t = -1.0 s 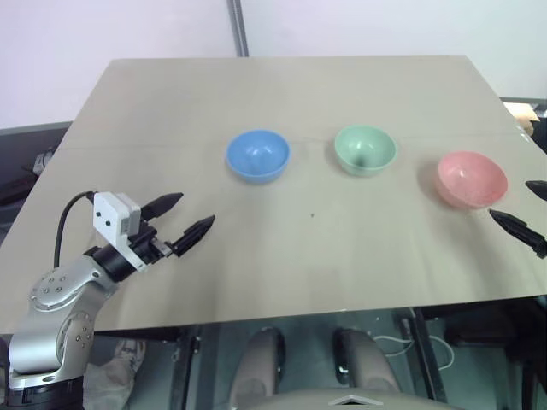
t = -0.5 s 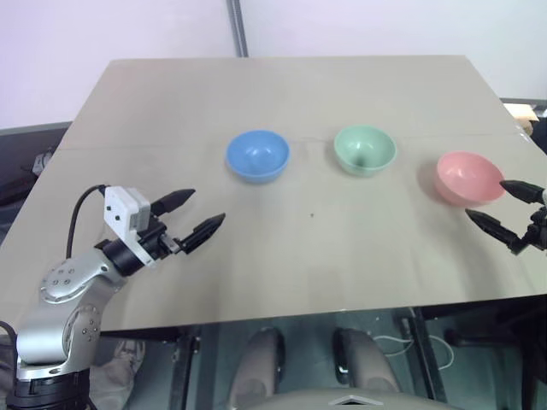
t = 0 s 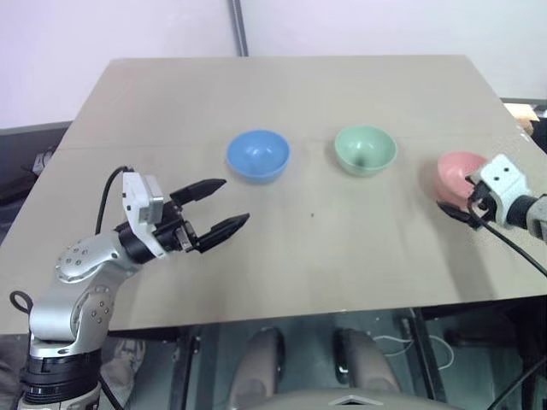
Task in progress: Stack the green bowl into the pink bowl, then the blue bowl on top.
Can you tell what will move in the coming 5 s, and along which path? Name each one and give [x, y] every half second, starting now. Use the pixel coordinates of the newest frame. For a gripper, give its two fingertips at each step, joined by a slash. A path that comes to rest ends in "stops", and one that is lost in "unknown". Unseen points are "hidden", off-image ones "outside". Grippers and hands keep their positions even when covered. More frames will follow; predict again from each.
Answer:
pink bowl: [470, 179] [462, 170] [344, 210] [332, 207] [332, 207] [332, 207] [329, 198] [334, 202] [340, 202] [339, 202] [336, 198]
green bowl: [364, 150] [364, 150] [364, 150] [361, 150] [355, 153] [353, 158] [328, 189] [335, 196] [342, 196] [341, 196] [338, 193]
blue bowl: [256, 155] [256, 155] [256, 155] [256, 155] [251, 155] [251, 155] [251, 155] [256, 154] [281, 135] [342, 170] [340, 187]
left gripper: [227, 180]/[250, 214] [223, 191]/[247, 225] [220, 190]/[244, 222] [225, 196]/[246, 229] [217, 192]/[242, 222] [208, 188]/[236, 214] [208, 155]/[238, 183] [244, 154]/[250, 178] [270, 155]/[270, 164] [321, 161]/[317, 183] [283, 135]/[291, 170]
right gripper: [465, 178]/[436, 202] [453, 185]/[441, 194] [338, 225]/[333, 243] [389, 133]/[376, 167] [377, 164]/[368, 186] [362, 190]/[356, 201] [350, 173]/[348, 208] [402, 164]/[381, 200] [420, 161]/[394, 195] [443, 165]/[407, 206] [441, 182]/[408, 219]

